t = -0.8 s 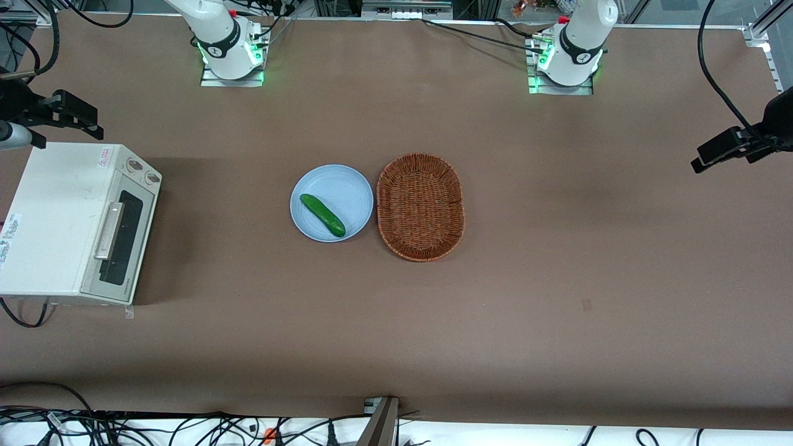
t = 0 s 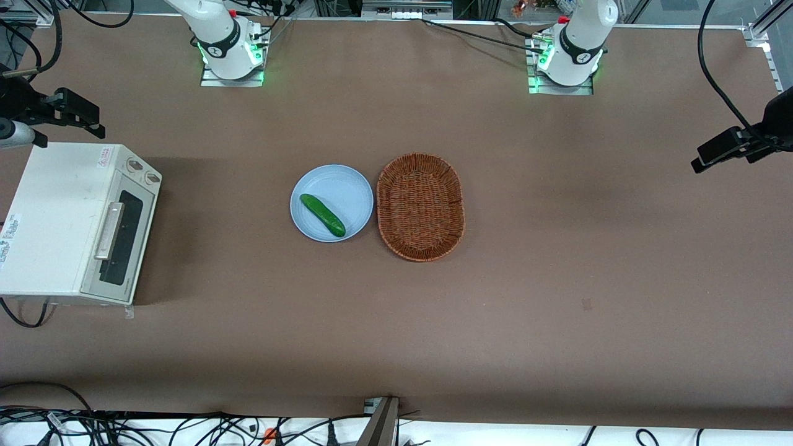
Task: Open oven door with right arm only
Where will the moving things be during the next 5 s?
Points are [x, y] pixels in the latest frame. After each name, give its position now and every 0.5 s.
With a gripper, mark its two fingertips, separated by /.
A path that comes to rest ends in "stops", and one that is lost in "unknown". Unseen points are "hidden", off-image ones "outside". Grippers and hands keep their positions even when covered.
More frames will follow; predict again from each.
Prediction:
left gripper: [103, 138]/[103, 129] [100, 138]/[100, 129] [96, 138]/[96, 129] [93, 138]/[93, 129] [94, 139]/[94, 131] [96, 147]/[96, 139] [105, 179]/[105, 170] [109, 207]/[110, 194] [109, 224]/[112, 210] [111, 229]/[114, 217] [117, 231]/[120, 220]

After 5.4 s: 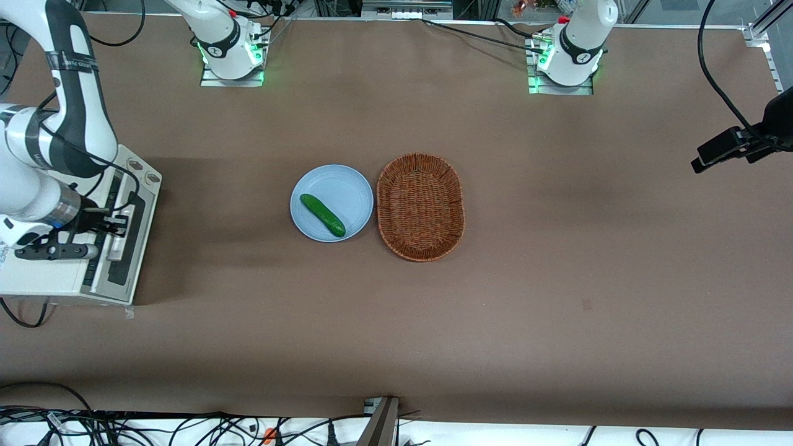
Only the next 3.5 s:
toaster oven door: [123, 238] [150, 241] [166, 246] stops
left gripper: [123, 232]/[125, 222] [177, 242]/[180, 234] [211, 251]/[213, 244] [222, 250]/[225, 243] [203, 227]/[205, 219] [183, 203]/[186, 195] [170, 180]/[172, 171] [157, 157]/[159, 148]

